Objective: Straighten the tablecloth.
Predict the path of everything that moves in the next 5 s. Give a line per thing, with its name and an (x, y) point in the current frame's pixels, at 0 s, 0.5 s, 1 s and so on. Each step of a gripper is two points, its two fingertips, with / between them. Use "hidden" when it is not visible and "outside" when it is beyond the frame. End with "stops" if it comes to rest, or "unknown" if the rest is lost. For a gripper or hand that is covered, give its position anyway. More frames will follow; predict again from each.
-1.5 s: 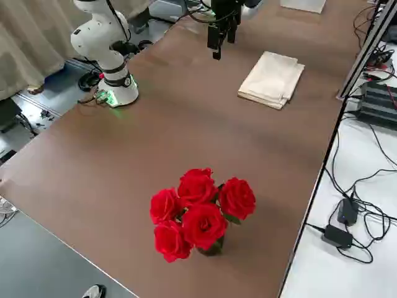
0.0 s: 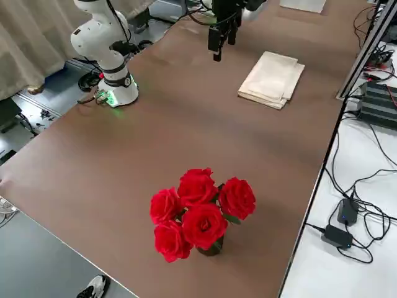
robot's left gripper: outside outside (313, 23)/(317, 19) (307, 43)/(309, 39) (303, 57)/(305, 53) (298, 61)/(300, 56) (296, 62)/(299, 59) (294, 63)/(296, 60) (295, 63)/(297, 60) (295, 62)/(295, 62) (296, 59)/(296, 59)
robot's right gripper: (218, 60)/(231, 44) (235, 67)/(245, 51) (270, 75)/(273, 62) (295, 84)/(295, 81) (290, 91)/(290, 91) (285, 95)/(285, 95) (285, 97)/(285, 97) stops

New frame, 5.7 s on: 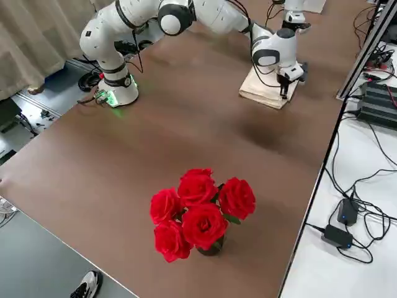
cream tablecloth: (271, 79) (270, 79) (266, 78) (259, 77) (254, 76) stops
robot's left gripper: (282, 57)/(282, 56) (265, 56)/(266, 56) (252, 51)/(253, 51) (242, 49)/(242, 49) (237, 47)/(243, 46) (254, 34)/(264, 32) (291, 2)/outside outside outside outside outside
robot's right gripper: (285, 98)/(285, 98) (285, 98)/(285, 98) (285, 98)/(285, 98) (285, 98)/(285, 98) (285, 99)/(285, 98) (290, 96)/(291, 91) (283, 93)/(285, 85) (263, 92)/(270, 77) (253, 96)/(259, 80) (248, 97)/(252, 80) (244, 99)/(250, 82)

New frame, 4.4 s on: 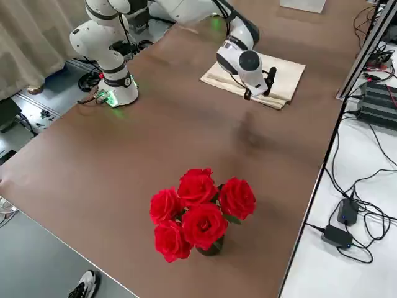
cream tablecloth: (254, 76) (254, 76) (254, 76) (254, 76) (254, 75) (254, 75) (250, 85) (244, 97) (239, 109) (231, 121) (225, 129)
robot's right gripper: (249, 96)/(254, 79) (245, 99)/(251, 82) (244, 97)/(250, 81) (243, 95)/(250, 79) (244, 91)/(248, 80) (246, 87)/(246, 86) (246, 88)/(246, 87) (237, 103)/(237, 102) (225, 120)/(225, 119) (216, 131)/(216, 130) (207, 140)/(207, 138)

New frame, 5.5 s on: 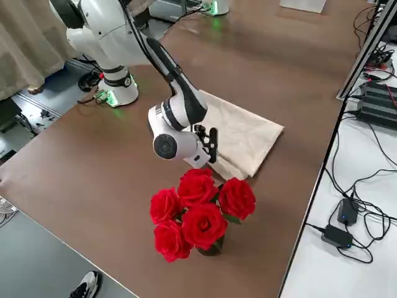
cream tablecloth: (221, 133) (221, 134) (221, 135) (221, 135) (221, 135) (220, 134) (220, 134) (221, 130) (225, 125) (232, 111) (237, 103)
robot's right gripper: (205, 150)/(206, 136) (204, 154)/(204, 133) (202, 154)/(204, 136) (202, 155)/(205, 140) (204, 151)/(206, 141) (204, 137)/(205, 136) (216, 120)/(216, 120) (235, 96)/(235, 96) (249, 73)/(249, 72) (259, 49)/(259, 48) (264, 37)/(264, 32)

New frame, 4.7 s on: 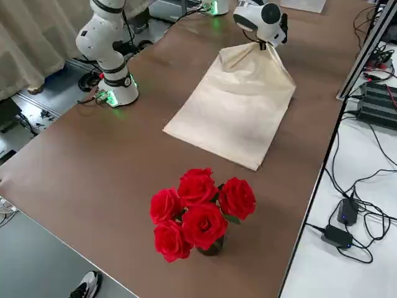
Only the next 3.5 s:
cream tablecloth: (234, 106) (239, 101) (244, 97) stops
robot's right gripper: (261, 42)/(261, 41) (266, 39)/(266, 29) (272, 46)/(274, 28) (273, 56)/(272, 39) (257, 66)/(259, 49) (218, 57)/(227, 41) (211, 58)/(222, 43) (209, 59)/(221, 43)

